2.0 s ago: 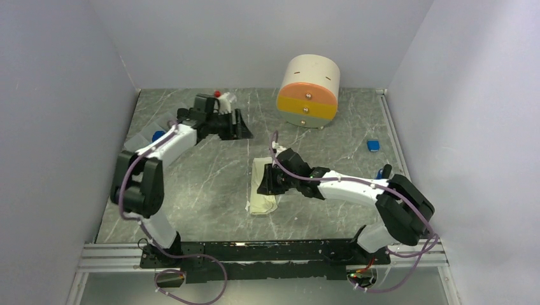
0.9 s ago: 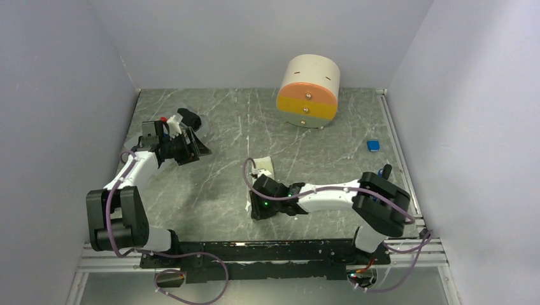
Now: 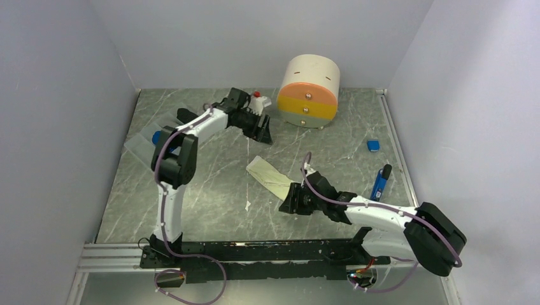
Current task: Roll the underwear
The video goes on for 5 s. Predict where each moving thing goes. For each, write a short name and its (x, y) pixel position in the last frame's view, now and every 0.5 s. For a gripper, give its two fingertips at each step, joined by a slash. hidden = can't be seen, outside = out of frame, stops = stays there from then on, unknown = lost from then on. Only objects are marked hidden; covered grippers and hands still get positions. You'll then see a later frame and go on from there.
pale yellow underwear: (272, 179) (272, 179) (272, 179) (264, 180) (256, 181) (252, 185) stops
robot's left gripper: (263, 139)/(272, 144) (263, 154)/(270, 161) (260, 158)/(264, 163) (259, 162)/(259, 162) (232, 174)/(232, 174) (226, 193)/(226, 193) (223, 206)/(231, 199) (210, 187)/(230, 182) (212, 182)/(230, 179) (211, 183)/(229, 180) (215, 188)/(232, 184)
robot's right gripper: (280, 208)/(288, 209) (273, 209)/(283, 209) (271, 208)/(281, 208) (271, 207)/(281, 208) (273, 194)/(285, 198) (267, 176)/(280, 180) (264, 174)/(276, 176) (256, 204)/(268, 207) (242, 200)/(253, 207) (239, 202)/(245, 207) (248, 201)/(248, 201)

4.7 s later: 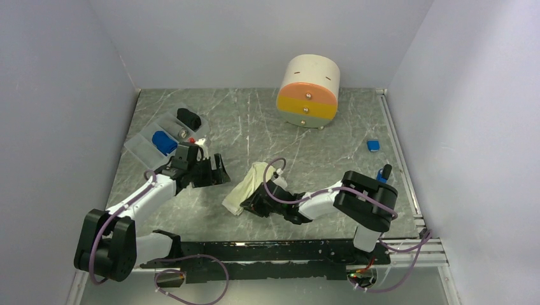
pale yellow underwear: (249, 188) (252, 183) (256, 185) (260, 188) stops
robot's left gripper: (212, 183)/(230, 179) (219, 193)/(234, 189) (237, 208)/(249, 205) (241, 212)/(250, 209) (243, 211)/(248, 210) (242, 210)/(250, 208) (245, 209)/(249, 208) stops
robot's right gripper: (242, 204)/(245, 206) (251, 200)/(251, 200) (265, 206)/(266, 205) (264, 213)/(272, 214) (262, 213)/(267, 215) (262, 214)/(263, 214) (261, 213)/(263, 214) (262, 190)/(268, 186) (264, 222)/(262, 212) (262, 221)/(259, 211) (257, 217)/(255, 213)

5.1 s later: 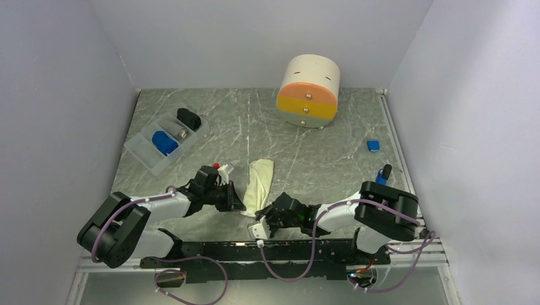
robot's left gripper: (244, 208)/(245, 208) (240, 206)/(251, 203) (234, 202)/(247, 198) (232, 201)/(246, 196) (235, 200)/(247, 200) (241, 204)/(250, 205) (244, 197)/(252, 198) (249, 195)/(254, 196) stops
robot's right gripper: (256, 216)/(255, 214) (256, 213)/(256, 213) (254, 209)/(254, 209) (258, 205)/(258, 205) (261, 200)/(261, 200) (261, 199)/(261, 199) (262, 198)/(262, 198) (262, 190)/(267, 189) (273, 181)/(283, 174) (269, 181)/(278, 169) (261, 210)/(261, 201)

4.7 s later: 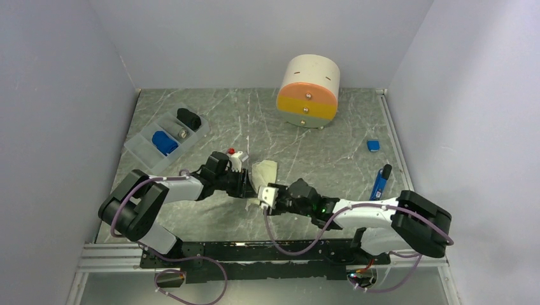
pale yellow underwear: (263, 183) (263, 183) (263, 183) (263, 183) (262, 184) (260, 186) (259, 187) (258, 187) (255, 192) stops
robot's left gripper: (251, 195)/(257, 196) (252, 195)/(257, 196) (252, 195)/(257, 196) (251, 194)/(259, 196) (238, 199)/(250, 196) (240, 203)/(248, 196) (246, 202)/(246, 201) (245, 202)/(245, 201) (237, 203)/(245, 196) (228, 203)/(239, 195) (229, 204)/(240, 198)
robot's right gripper: (261, 202)/(264, 189) (263, 213)/(262, 203) (261, 207)/(261, 199) (261, 202)/(261, 200) (253, 206)/(254, 204) (251, 207)/(252, 206) (251, 213)/(253, 206) (251, 211)/(252, 202) (248, 212)/(248, 212) (250, 211)/(250, 210) (249, 204)/(249, 204)

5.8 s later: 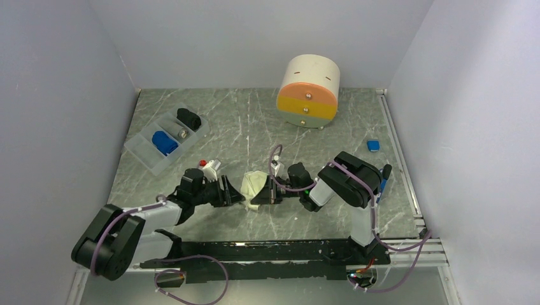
robot's left gripper: (236, 199)/(244, 198) (236, 194)/(243, 192) (239, 191)/(245, 190) (240, 190)/(245, 190) (233, 188)/(244, 185) (221, 201)/(234, 196) (226, 198)/(237, 195) (232, 192)/(240, 189) (236, 188)/(243, 187) stops
robot's right gripper: (252, 202)/(253, 202) (253, 199)/(258, 197) (256, 201)/(261, 189) (254, 206)/(256, 193) (251, 200)/(251, 199) (245, 202)/(245, 201) (247, 200)/(247, 200) (249, 199)/(251, 199) (253, 197)/(262, 191) (242, 203)/(249, 191) (246, 197)/(249, 191)

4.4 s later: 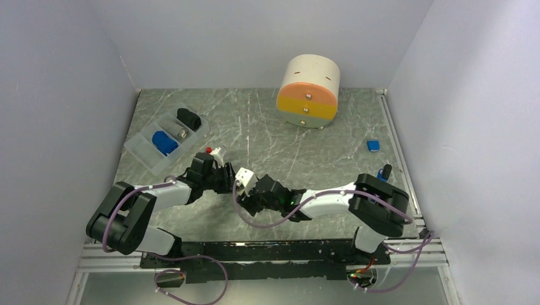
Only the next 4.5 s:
robot's left gripper: (237, 188)/(244, 186) (237, 188)/(243, 187) (231, 187)/(245, 183) (232, 193)/(244, 188) (240, 185)/(246, 182) (242, 184)/(245, 183) (242, 184)/(245, 182) (237, 184)/(250, 177) (245, 187)/(252, 182) (247, 181)/(252, 178)
robot's right gripper: (241, 204)/(248, 191) (246, 199)/(250, 191) (247, 193)/(249, 191) (249, 191)/(251, 190) (249, 191)/(251, 190) (251, 189)/(258, 183) (246, 188)/(249, 186) (251, 187)/(252, 186) (254, 185)/(255, 185) (252, 186)/(259, 181)

